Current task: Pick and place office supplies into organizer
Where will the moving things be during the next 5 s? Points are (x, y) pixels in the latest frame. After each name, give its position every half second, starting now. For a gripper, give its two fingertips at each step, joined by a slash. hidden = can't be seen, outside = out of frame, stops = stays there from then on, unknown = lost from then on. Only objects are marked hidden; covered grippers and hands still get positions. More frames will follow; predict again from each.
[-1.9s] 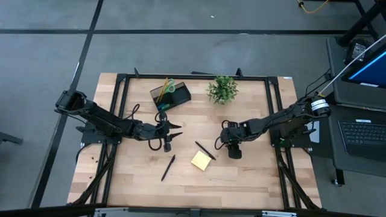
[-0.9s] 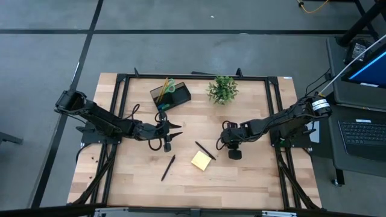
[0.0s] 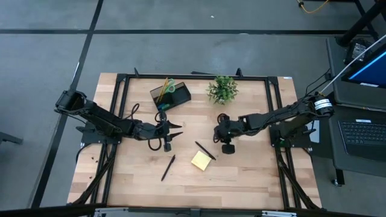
robot's left gripper: (182, 127)/(183, 132) (186, 127)/(186, 132) (189, 131)/(188, 136) (196, 135)/(193, 139) (198, 134)/(195, 138) (198, 135)/(195, 139) (197, 138)/(195, 141) (199, 132)/(199, 132) (201, 118)/(201, 118) (196, 107)/(196, 107) (173, 100)/(173, 100)
robot's right gripper: (216, 139)/(216, 136) (202, 133)/(201, 130) (193, 136)/(193, 133) (193, 138)/(192, 135) (194, 140)/(193, 137) (194, 139)/(193, 137) (194, 139)/(193, 137) (194, 139)/(192, 135) (193, 132)/(192, 126) (203, 123)/(203, 122) (205, 123)/(205, 123)

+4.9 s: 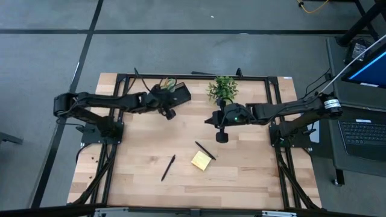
robot's left gripper: (175, 99)/(175, 99) (167, 102)/(167, 102) (166, 104)/(166, 104) (169, 102)/(171, 105) (175, 104)/(177, 107) (180, 115)/(180, 119) (184, 118)/(183, 121) (188, 117)/(186, 120) (188, 119)/(184, 123) (187, 123)/(184, 125) (187, 124)/(184, 127)
robot's right gripper: (205, 122)/(205, 122) (207, 125)/(207, 124) (207, 125)/(207, 125) (207, 125)/(207, 125) (207, 125)/(207, 125) (208, 130)/(208, 129) (208, 132)/(208, 131) stops

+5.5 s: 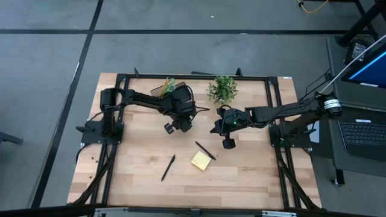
robot's left gripper: (186, 125)/(183, 127) (183, 126)/(181, 129) (181, 126)/(179, 130) (180, 127)/(179, 130) (179, 126)/(178, 130) (175, 126)/(174, 130) (179, 125)/(178, 129) stops

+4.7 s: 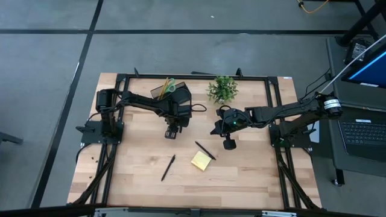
robot's left gripper: (177, 127)/(176, 132) (178, 127)/(177, 132) (179, 127)/(178, 132) (178, 127)/(177, 131) (177, 128)/(177, 130) (177, 118)/(177, 120) (174, 104)/(175, 106) (173, 100)/(173, 102) (167, 101)/(167, 103) stops

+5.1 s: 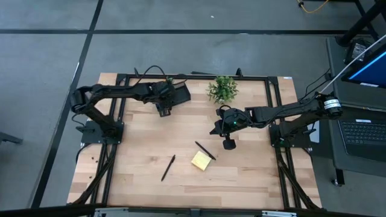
black pen: (205, 151) (205, 151) (205, 151) (205, 151) (205, 151) (205, 150) (206, 148) (207, 146) hidden hidden (198, 119)
robot's left gripper: (169, 99)/(169, 103) (179, 109)/(179, 109) (179, 121)/(179, 121) (176, 127)/(176, 127) (176, 128)/(176, 128) (176, 128)/(176, 128) (176, 128)/(176, 128) (176, 128)/(176, 128) (177, 125)/(177, 127) (179, 119)/(179, 124) (179, 118)/(180, 123)
robot's right gripper: (210, 134)/(210, 134) (212, 135)/(212, 134) (210, 145)/(210, 145) (205, 149)/(205, 148) (204, 153)/(205, 149) (203, 151)/(204, 147) (205, 151)/(206, 146) (206, 146)/(206, 145) (208, 138)/(208, 137) (203, 124)/(203, 123) (198, 118)/(198, 116)

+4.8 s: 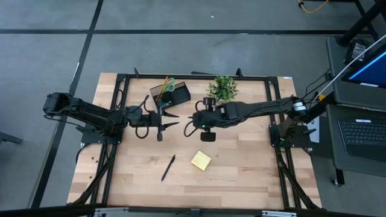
black pen: (201, 118) (194, 119) (188, 122) (188, 122) (186, 118) (180, 108) (174, 99) (170, 94) (168, 91) (165, 87) (165, 86)
robot's left gripper: (179, 117)/(180, 122) (180, 116)/(180, 122) (183, 118)/(183, 123) (183, 119)/(183, 124) (188, 121)/(188, 122) (187, 115)/(188, 116) (176, 97)/(177, 98) (165, 91)/(166, 92) (162, 88)/(163, 89) stops
robot's right gripper: (200, 119)/(200, 118) (194, 121)/(194, 119) (187, 123)/(187, 121) (186, 122)/(186, 120) (187, 122)/(187, 121) (189, 126)/(188, 117) (202, 118)/(203, 113) (200, 114)/(200, 114) (198, 116)/(198, 116) stops

